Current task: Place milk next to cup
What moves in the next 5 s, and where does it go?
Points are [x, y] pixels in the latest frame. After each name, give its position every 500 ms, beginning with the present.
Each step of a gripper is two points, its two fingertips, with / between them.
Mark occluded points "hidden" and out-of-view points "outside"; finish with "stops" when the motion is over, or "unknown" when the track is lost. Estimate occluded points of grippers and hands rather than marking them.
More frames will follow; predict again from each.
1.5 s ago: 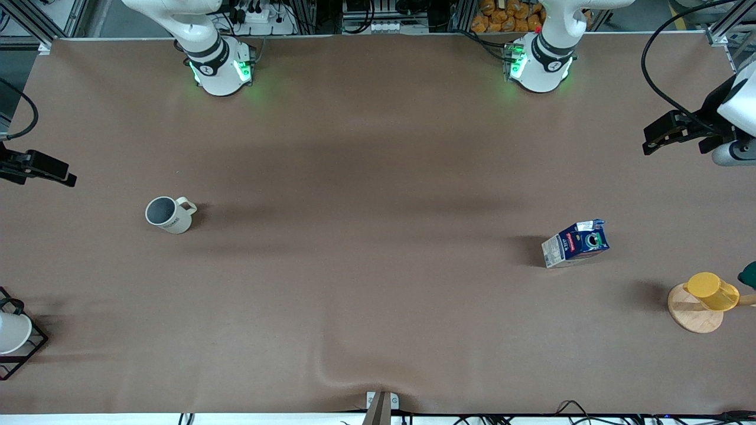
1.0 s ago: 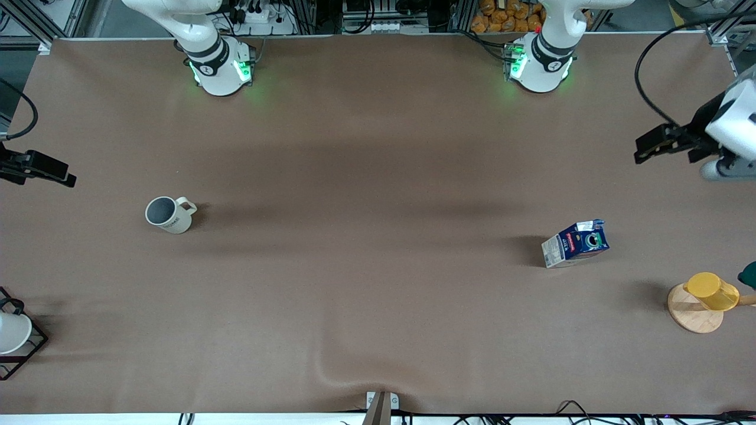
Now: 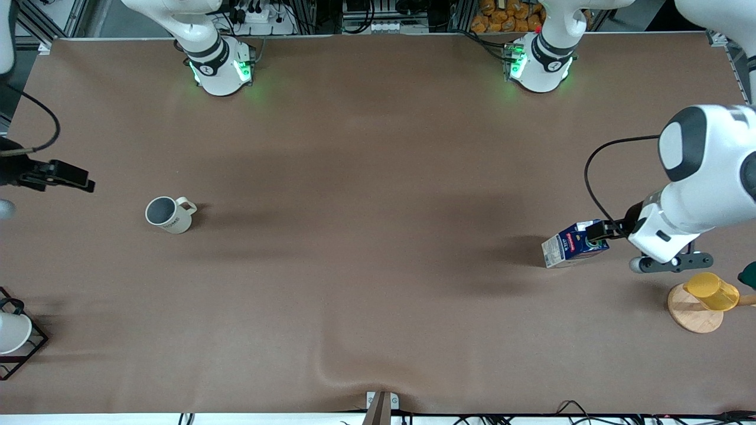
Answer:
white mug with gray interior: [170, 215] [170, 215] [170, 215] [171, 216] [173, 218] [181, 221] [200, 223] [261, 214] [332, 203] [354, 207] [356, 207]
robot's left gripper: [590, 239]/[630, 235] [576, 247]/[613, 243] [574, 243]/[610, 239] [574, 242]/[608, 239] [575, 242]/[604, 239] [575, 241]/[601, 238] [576, 241]/[598, 239] [578, 245]/[601, 242] [583, 247]/[607, 245] [581, 247]/[605, 245] [566, 242]/[591, 241]
robot's right gripper: [46, 186]/[91, 187] [120, 210]/[158, 208] [154, 207]/[186, 207] [152, 209]/[182, 214] [173, 217]/[190, 220] [179, 221]/[180, 222] [190, 220]/[191, 220] [276, 208]/[277, 208] [343, 200]/[344, 201] [364, 207]/[365, 207] [363, 208]/[364, 208]

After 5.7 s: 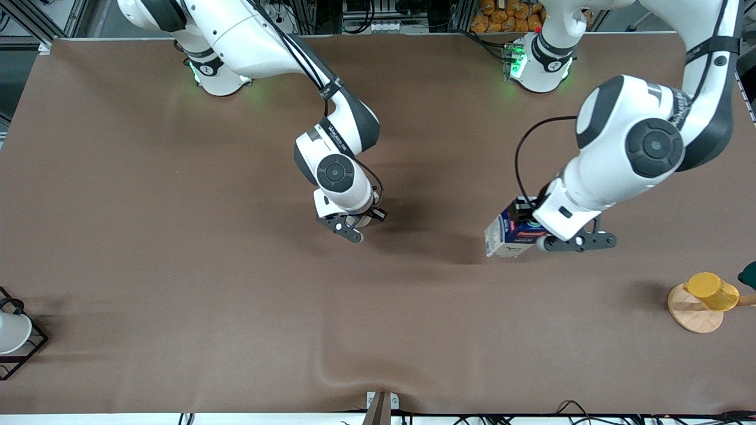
blue and white milk carton: [515, 229] [466, 207] [423, 174] [385, 151] [370, 156] [365, 167] stops
robot's left gripper: [516, 220]/[541, 219] [467, 194]/[491, 193] [408, 155]/[433, 154] [372, 131]/[395, 131] [353, 137]/[375, 138] [353, 148]/[375, 150] [354, 155]/[376, 156] [343, 154]/[377, 156] [371, 161]/[411, 159] [472, 192]/[515, 180] [540, 200]/[583, 184]
robot's right gripper: [366, 211]/[370, 213] [345, 209]/[370, 223] [212, 234]/[247, 240] [115, 214]/[161, 213] [57, 174]/[101, 174] [50, 166]/[94, 169] [35, 158]/[81, 160] [21, 156]/[68, 159] stops

